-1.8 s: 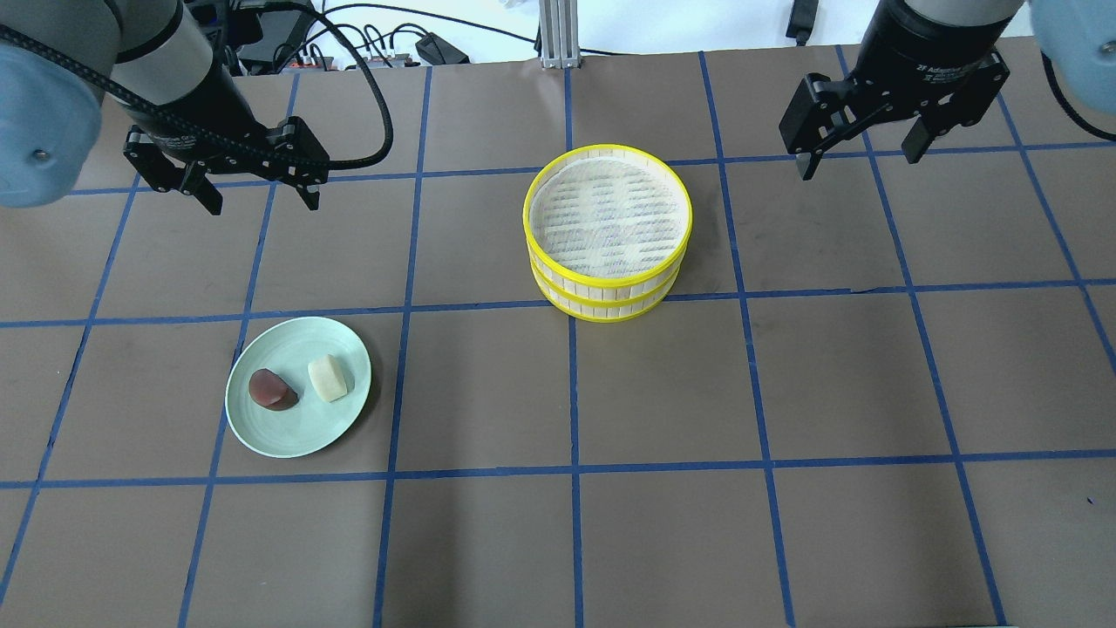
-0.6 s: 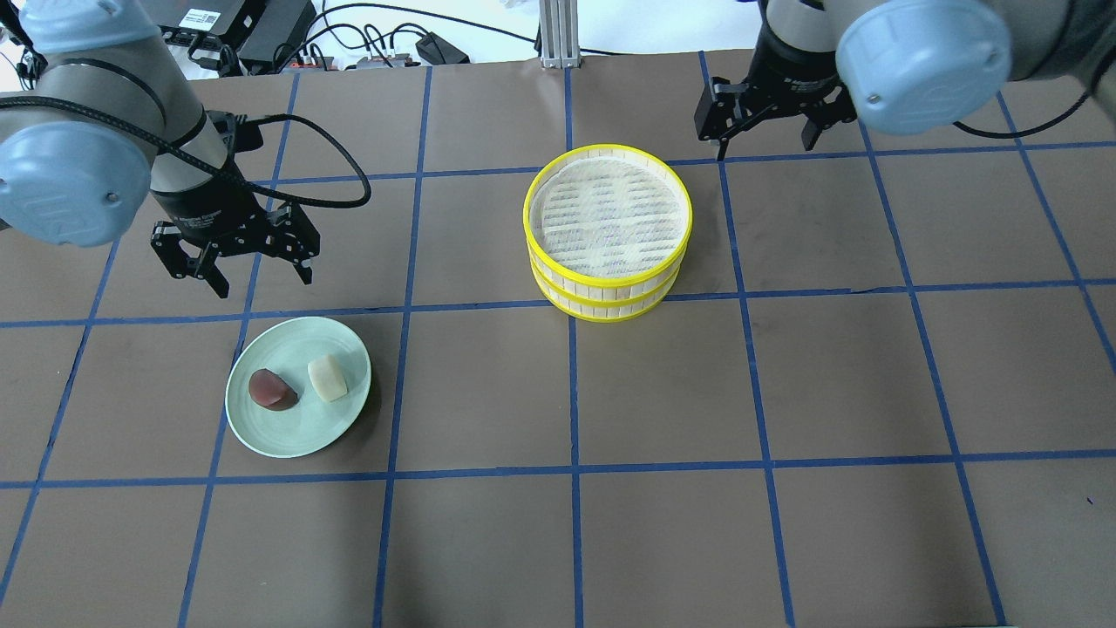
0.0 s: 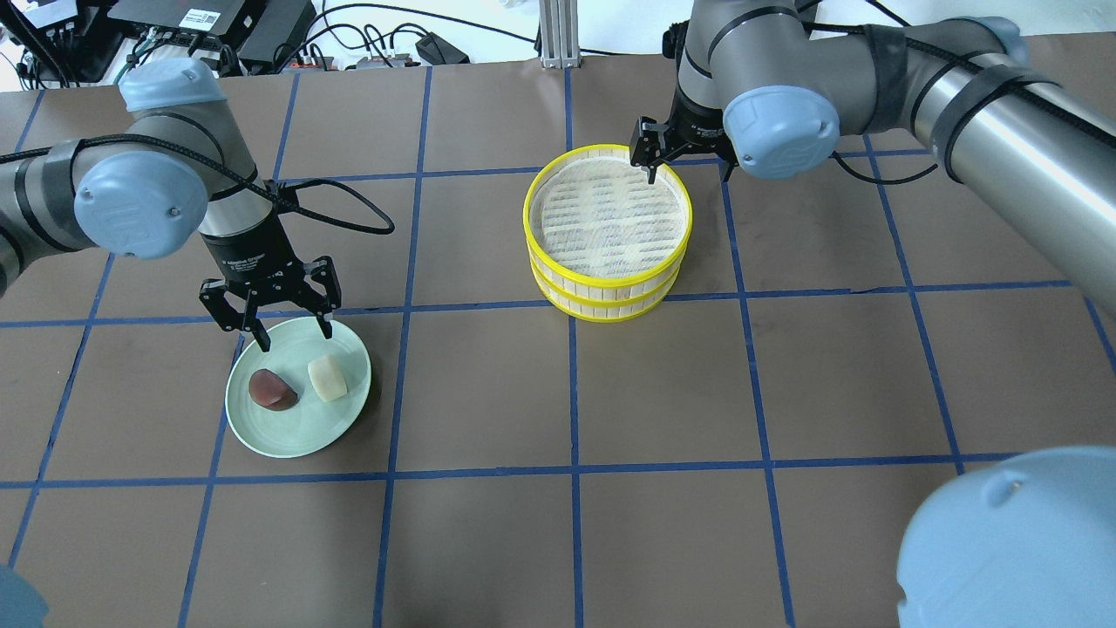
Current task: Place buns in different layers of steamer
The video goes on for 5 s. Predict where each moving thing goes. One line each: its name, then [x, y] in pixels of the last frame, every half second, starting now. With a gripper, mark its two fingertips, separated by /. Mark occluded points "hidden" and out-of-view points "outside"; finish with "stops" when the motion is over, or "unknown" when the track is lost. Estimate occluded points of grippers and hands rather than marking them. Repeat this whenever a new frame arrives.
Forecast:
white bun: [328, 377] [328, 377] [328, 377] [328, 377] [328, 377] [320, 357] [312, 292] [355, 222] [457, 192] [547, 199] [564, 204]
yellow-rimmed steamer layer: [607, 223] [607, 223] [607, 223] [612, 209] [618, 195] [667, 178] [770, 170] [839, 175] [855, 179] stops
yellow-rimmed steamer layer: [605, 249] [605, 249] [605, 249] [601, 239] [597, 229] stops
robot's left gripper: [271, 348]/[328, 335] [282, 363]/[337, 351] [293, 368]/[347, 356] [299, 379]/[351, 367] [304, 382]/[351, 372] [319, 369]/[332, 366] [285, 290]/[295, 287] [346, 214]/[354, 212] [454, 189]/[458, 187] [546, 196]/[551, 194] [564, 202]/[574, 198]
robot's right gripper: [654, 178]/[721, 177] [646, 199]/[709, 201] [649, 202]/[703, 203] [673, 204]/[689, 204] [683, 197]/[690, 197] [746, 173]/[753, 174] [859, 155]/[865, 155] [928, 160]/[935, 159] [937, 163]/[944, 162] stops

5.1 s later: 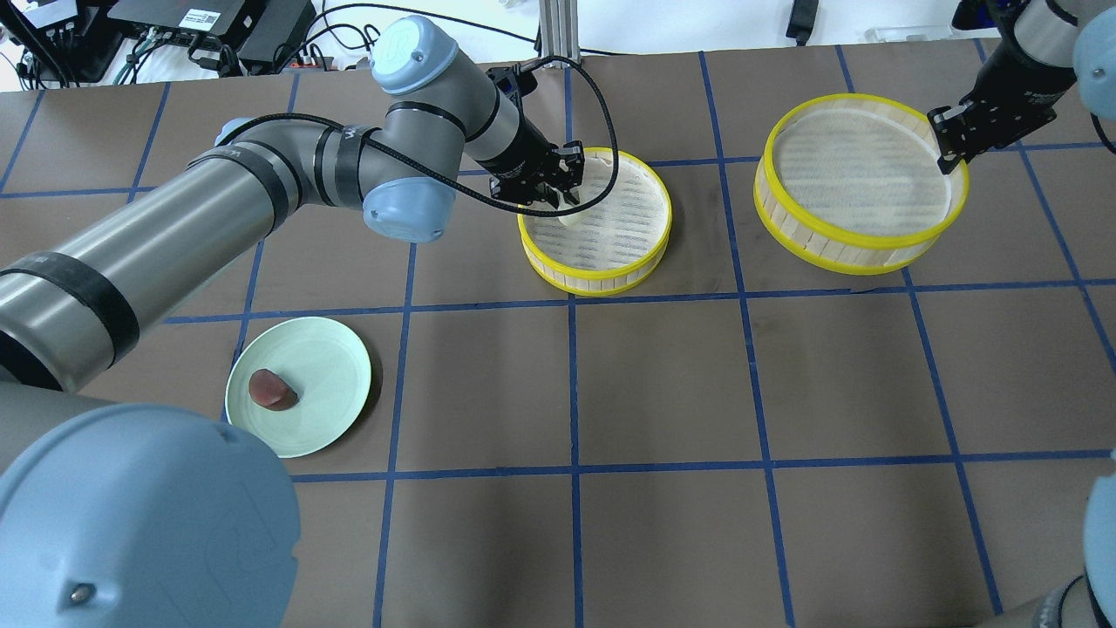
yellow-rimmed steamer layer: [861, 183] [861, 183] [860, 183] [849, 178] [797, 155] [706, 146] [633, 153] [606, 173] [596, 184] [595, 194] [595, 197]
robot's left gripper: [563, 204]/[576, 199] [558, 209]/[581, 200] [544, 201]/[589, 179] [439, 212]/[502, 201] [291, 229]/[361, 217] [243, 306]/[309, 286] [254, 368]/[317, 338] [250, 385]/[313, 357] [241, 389]/[305, 362] [247, 397]/[308, 370] [266, 395]/[303, 379]
robot's right gripper: [943, 168]/[950, 167] [943, 169]/[950, 168] [942, 170]/[949, 169] [941, 167]/[947, 166] [897, 150]/[904, 150] [787, 148]/[794, 148] [706, 167]/[712, 169] [681, 193]/[687, 194] [673, 199]/[679, 200] [671, 207]/[677, 208] [671, 210]/[677, 211]

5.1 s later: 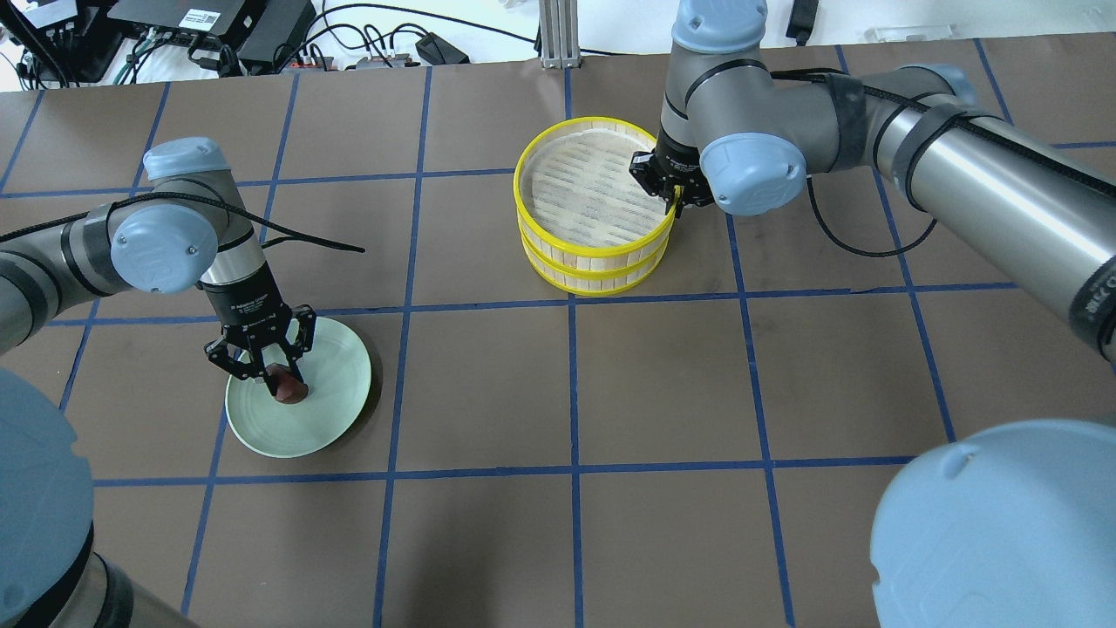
brown bun: [286, 384] [280, 344] [274, 304] [275, 280] [279, 261] [309, 232] [421, 185] [523, 162] [573, 169] [588, 177] [597, 180]
robot's left gripper: [273, 394]/[301, 380] [284, 350]/[290, 347] [267, 300]/[274, 297] [278, 283]/[284, 280] [275, 261]/[281, 258] [290, 232]/[296, 228] [409, 176]/[415, 173] [525, 155]/[530, 152] [573, 169]/[579, 166] [588, 181]/[613, 161] [569, 182]/[621, 142]
robot's right gripper: [671, 210]/[677, 211] [671, 208]/[677, 209] [670, 206]/[676, 207] [668, 207]/[677, 209] [665, 203]/[679, 207] [694, 164]/[727, 169] [788, 147]/[834, 146] [777, 145]/[866, 138] [768, 153]/[857, 145] stops

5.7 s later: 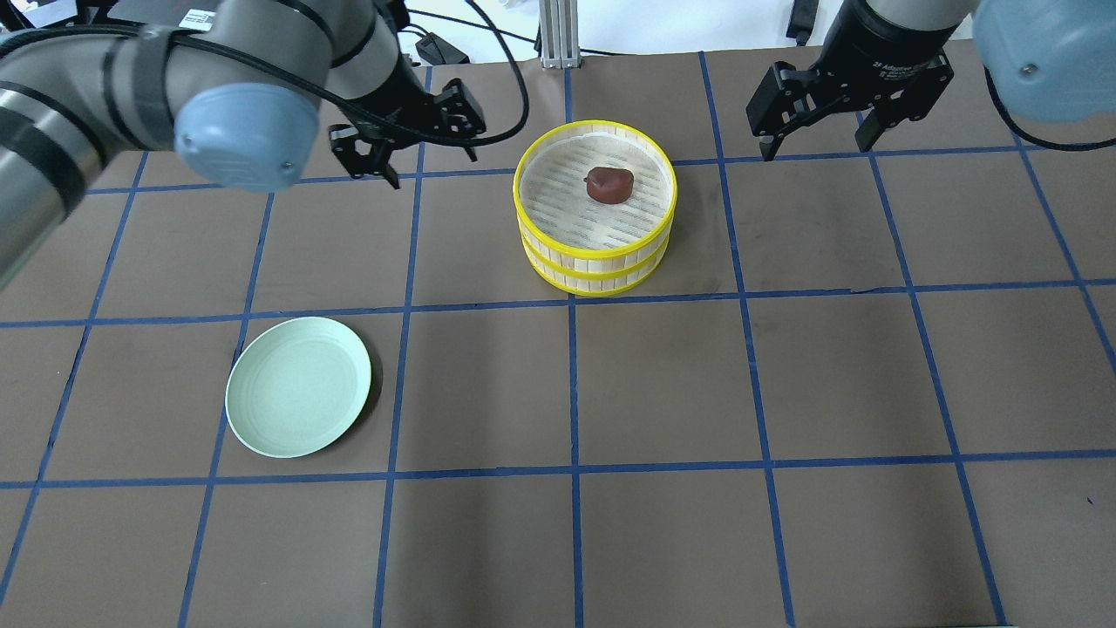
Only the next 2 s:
robot's left gripper: [399, 183]/[468, 157] [260, 185]/[345, 163] [243, 219]/[336, 203] [266, 243]/[359, 231] [267, 240]/[359, 229]

